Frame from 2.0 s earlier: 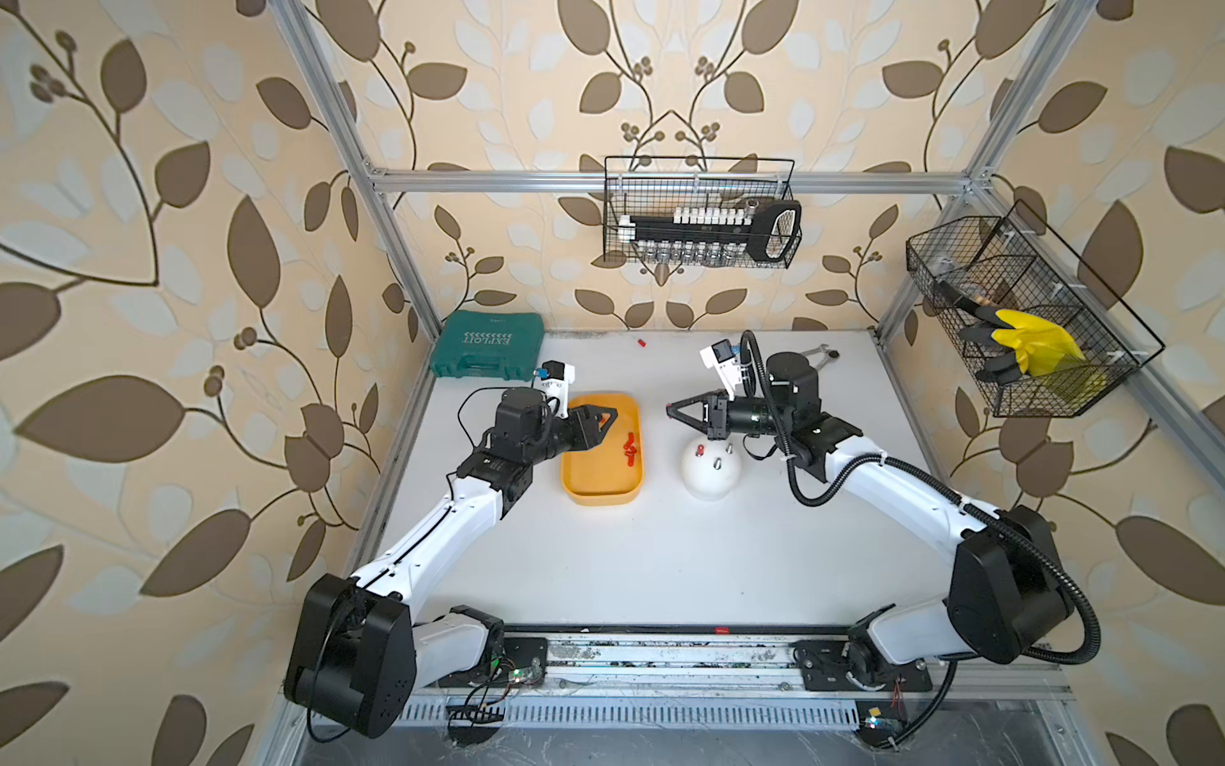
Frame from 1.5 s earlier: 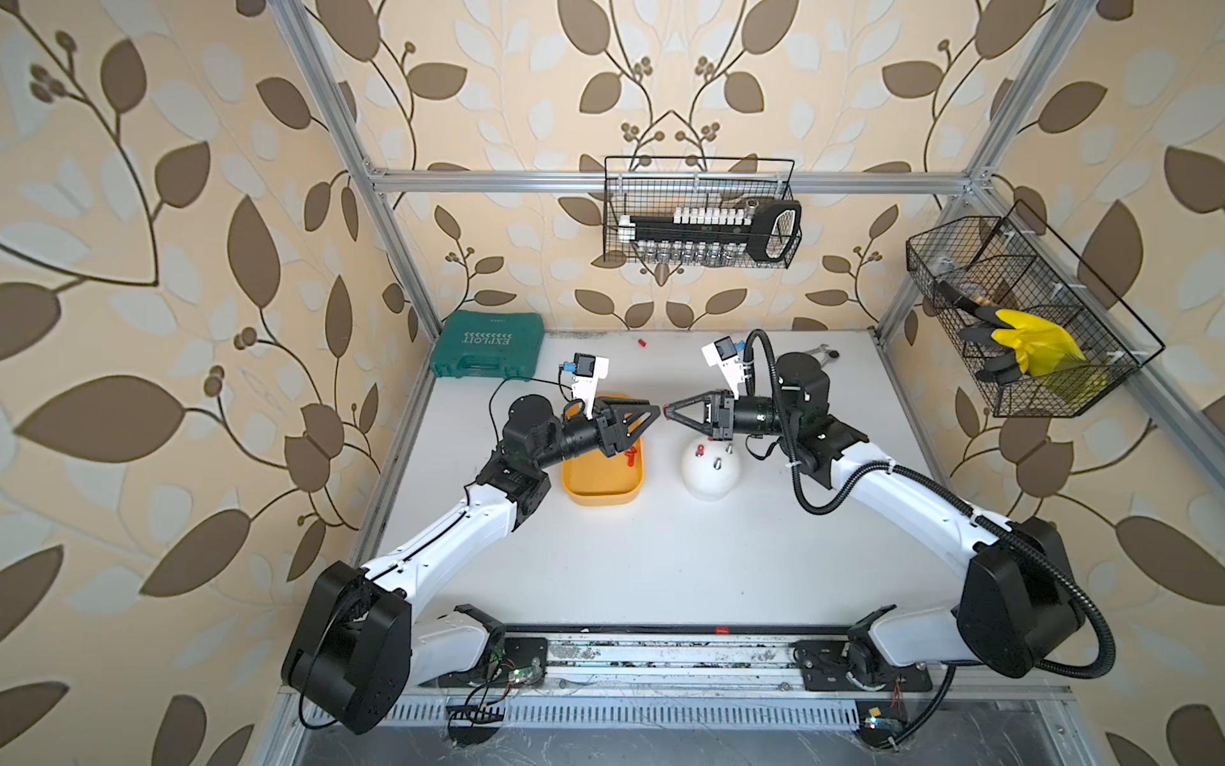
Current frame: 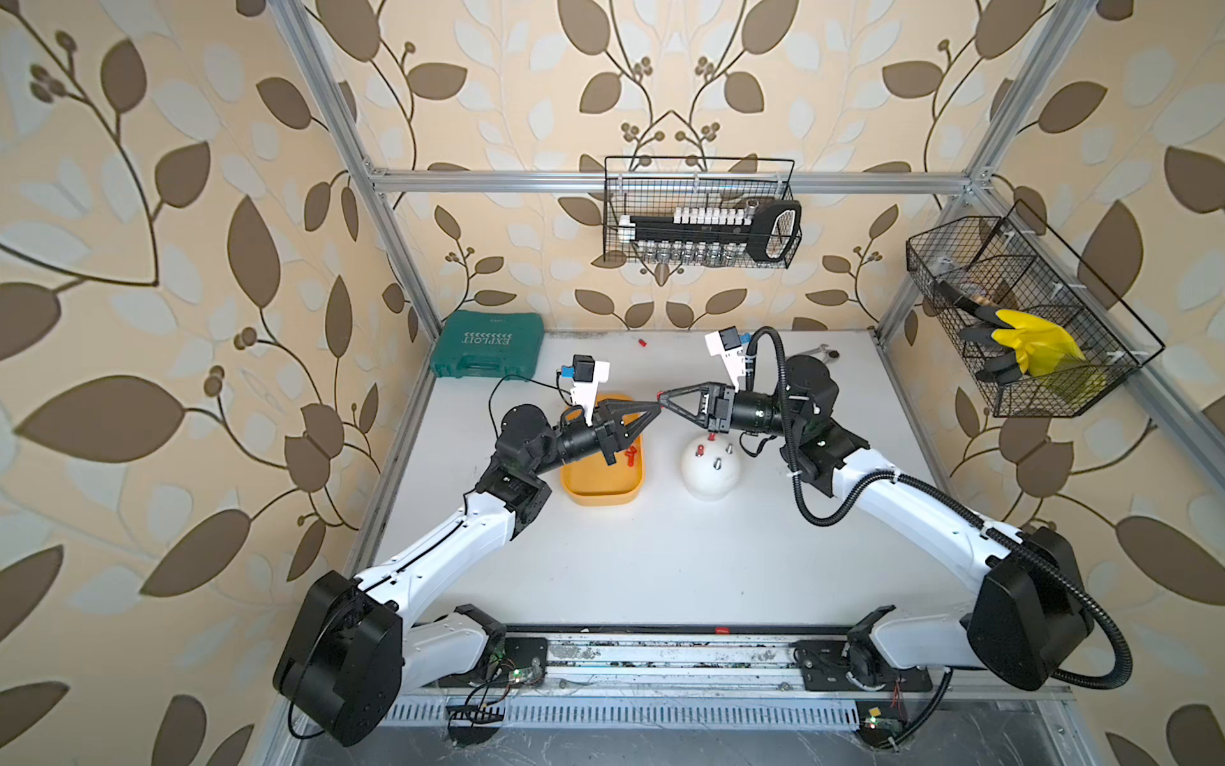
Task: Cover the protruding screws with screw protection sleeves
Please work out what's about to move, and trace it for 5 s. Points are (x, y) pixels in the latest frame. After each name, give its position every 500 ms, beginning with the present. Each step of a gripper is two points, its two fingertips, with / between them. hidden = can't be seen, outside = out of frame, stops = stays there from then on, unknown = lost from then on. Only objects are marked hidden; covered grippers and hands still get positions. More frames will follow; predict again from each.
red screw protection sleeve: (662, 400) (652, 417) (647, 439) hidden hidden (769, 511) (770, 511) (771, 511) (771, 511) (771, 511) (758, 472)
robot's left gripper: (659, 407)/(659, 407) (648, 412)/(650, 414) (615, 423)/(626, 428) (617, 442)/(628, 447) (612, 453)/(626, 459) stops
robot's right gripper: (659, 400)/(659, 400) (655, 411)/(655, 410) (646, 442)/(646, 442) (673, 487)/(673, 487) (768, 528)/(768, 528) (767, 507)/(767, 507) (763, 507)/(774, 509) (765, 501)/(776, 503) (767, 504)/(775, 506) (769, 505)/(771, 505) (765, 450)/(768, 450)

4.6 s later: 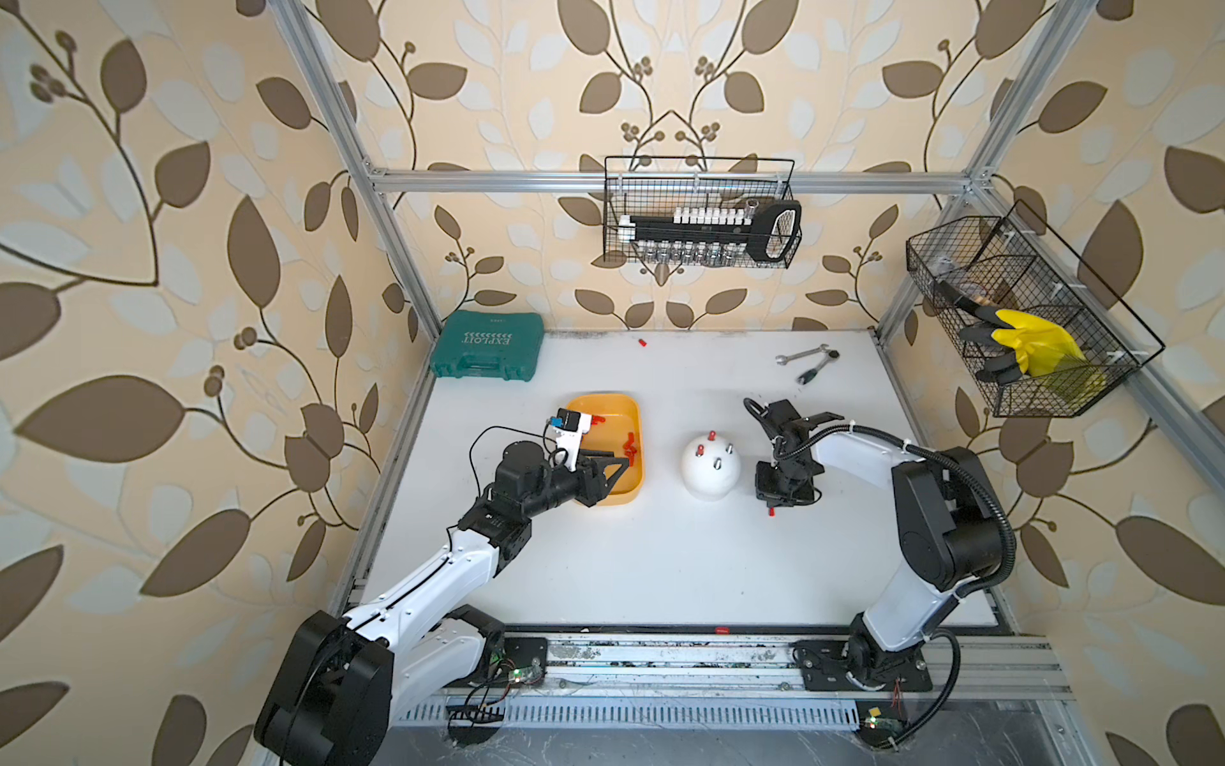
red screw protection sleeve: (771, 511) (754, 462) (741, 423) (736, 432) stops
robot's right gripper: (769, 505)/(771, 505) (763, 428)/(765, 428) (742, 415)/(744, 415) (736, 424)/(738, 424) stops

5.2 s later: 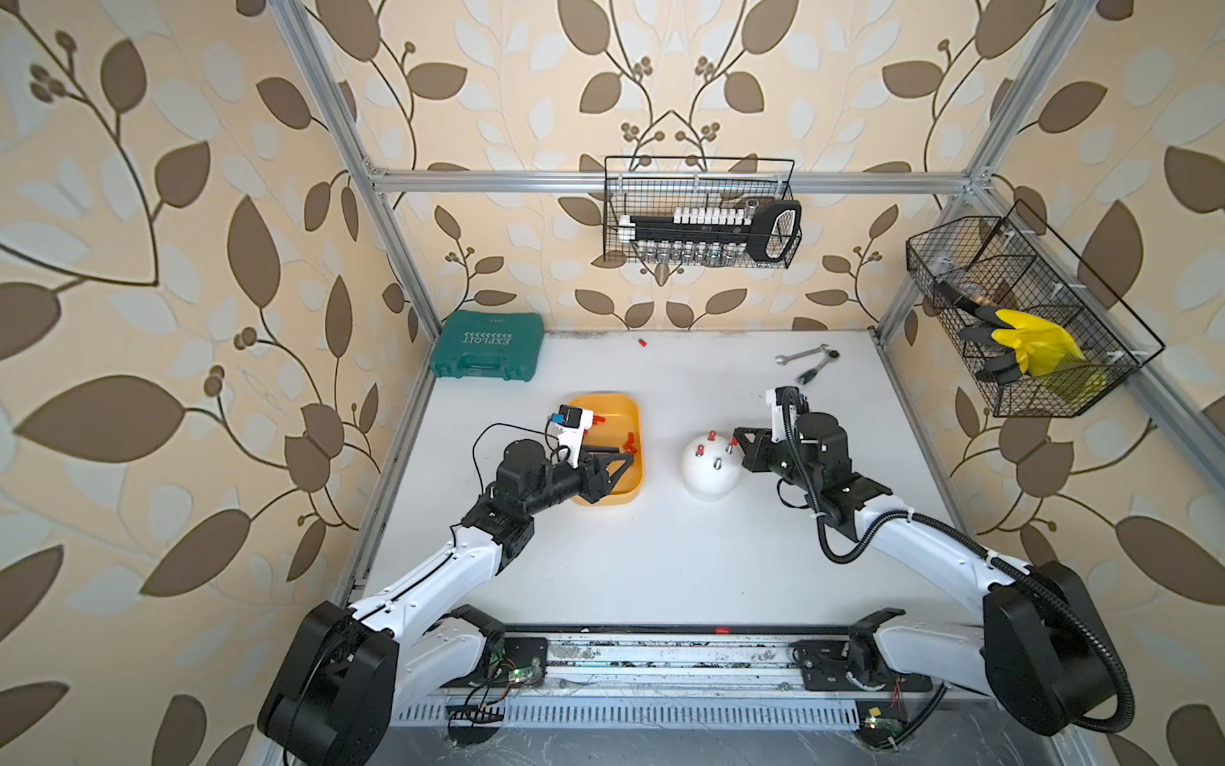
robot's left gripper: (617, 451)/(631, 457) (617, 450)/(631, 457) (617, 450)/(631, 457) (617, 450)/(631, 456) (617, 450)/(631, 456) (617, 450)/(631, 457) (617, 451)/(631, 457) (617, 453)/(631, 459) (619, 425)/(636, 429) (615, 385)/(633, 382) (609, 442)/(624, 441)
robot's right gripper: (736, 432)/(737, 432) (734, 431)/(735, 431) (732, 432)/(733, 432) (733, 436)/(734, 436) (731, 437)/(733, 437) (729, 443)/(737, 442) (740, 419)/(756, 422) (725, 437)/(735, 446) (728, 440)/(739, 447) (743, 421)/(759, 424) (742, 421)/(761, 423)

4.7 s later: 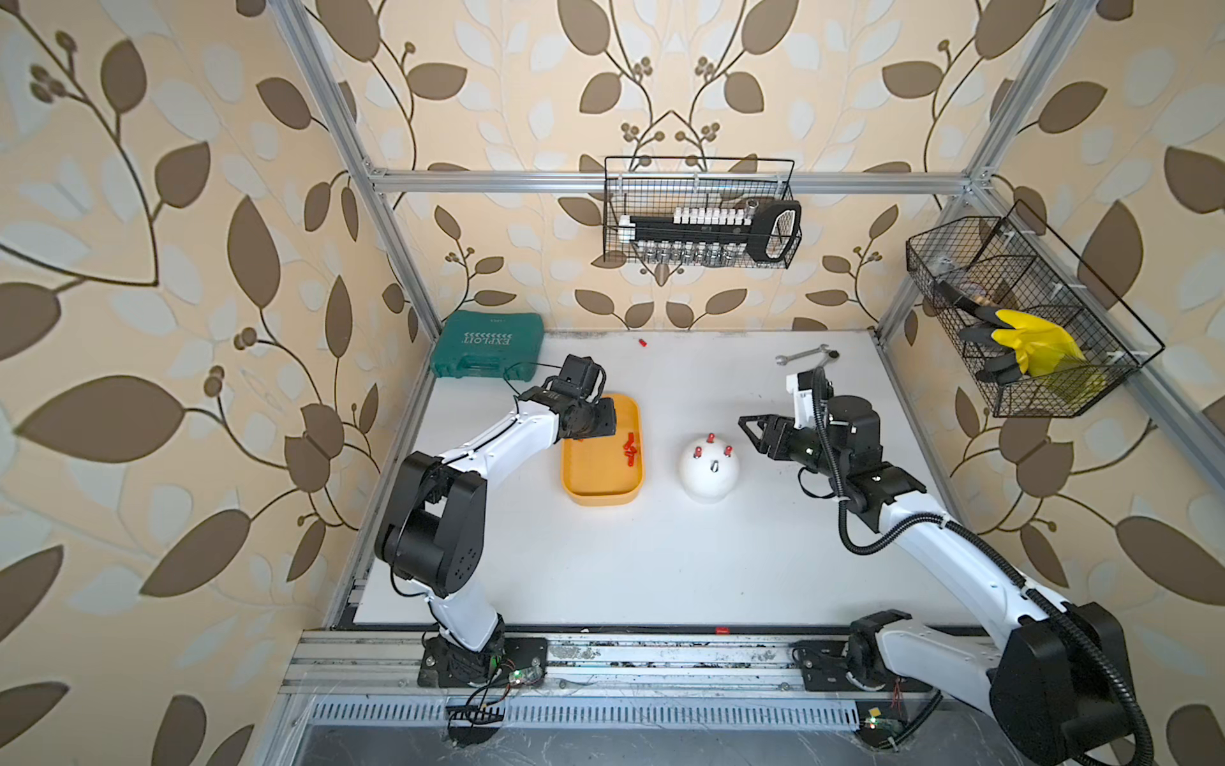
red screw protection sleeve: (630, 439) hidden hidden hidden hidden (629, 437) (627, 437) (626, 439) (625, 435) (627, 418) (644, 409)
robot's left gripper: (597, 424)/(615, 422) (619, 449)/(631, 448) (624, 451)/(631, 451) (618, 449)/(619, 449) (610, 437)/(620, 437) (619, 414)/(631, 421) (624, 422)/(631, 430) (621, 424)/(628, 433) (624, 427)/(625, 428) (622, 400)/(623, 401) (646, 405)/(646, 405)
robot's right gripper: (741, 421)/(758, 423) (742, 420)/(762, 422) (741, 417)/(761, 420) (741, 417)/(761, 419) (741, 416)/(761, 418) (738, 414)/(757, 416) (737, 414)/(756, 416) (737, 413)/(756, 415) (736, 412)/(754, 414) (705, 420)/(720, 419) (663, 439)/(673, 428)

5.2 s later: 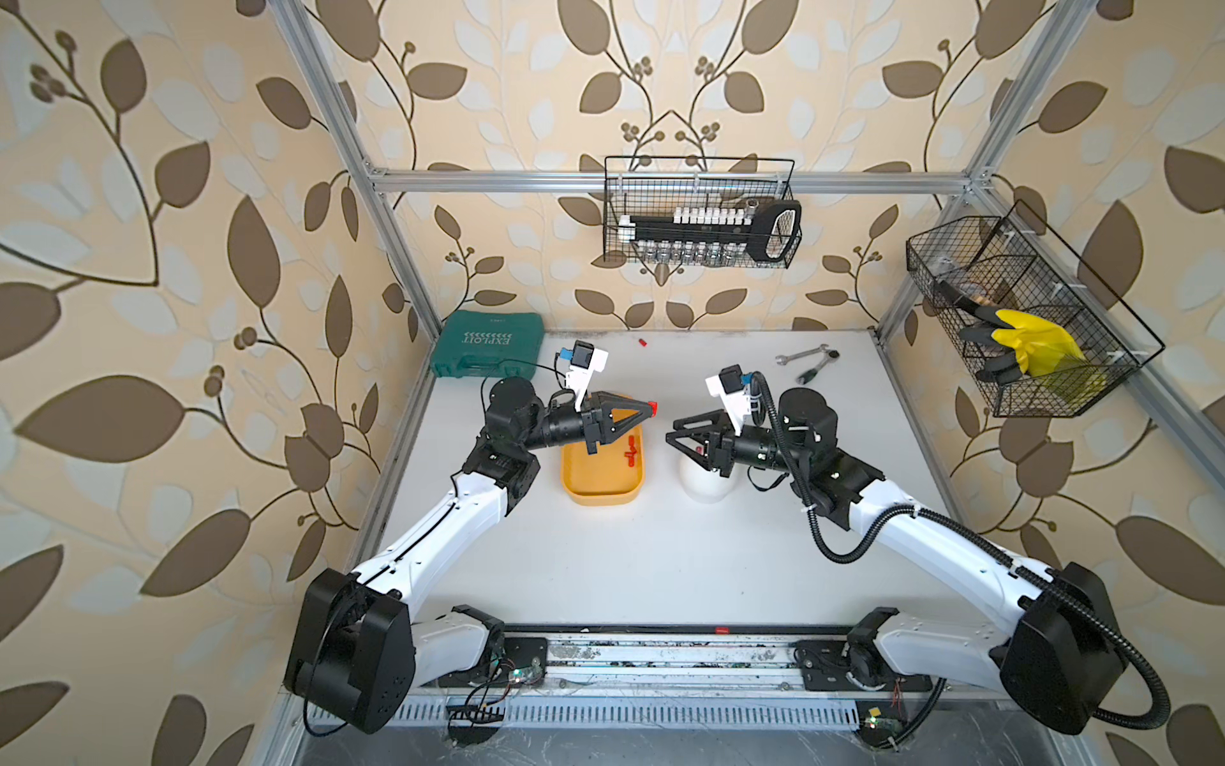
red screw protection sleeve: (653, 408) (659, 423) (662, 434) (662, 437) (664, 428) (664, 417) (658, 421) (656, 423) (658, 423) (666, 439) (674, 454)
robot's left gripper: (650, 408)/(650, 408) (652, 421)/(652, 421) (659, 436)/(659, 436) (661, 439)/(661, 440) (657, 427)/(662, 446) (646, 422)/(660, 442) (652, 414)/(665, 432) (657, 418)/(664, 428) (659, 426)/(660, 428) (664, 437)/(664, 439) (672, 457)/(673, 458)
robot's right gripper: (668, 436)/(674, 426) (687, 424)/(688, 415) (668, 429)/(666, 422) (664, 438)/(664, 437) (665, 431)/(665, 431) (671, 409)/(671, 409) (664, 417)/(664, 417) (662, 419)/(662, 419) (663, 421)/(663, 421) (691, 416)/(698, 416) (679, 443)/(688, 443)

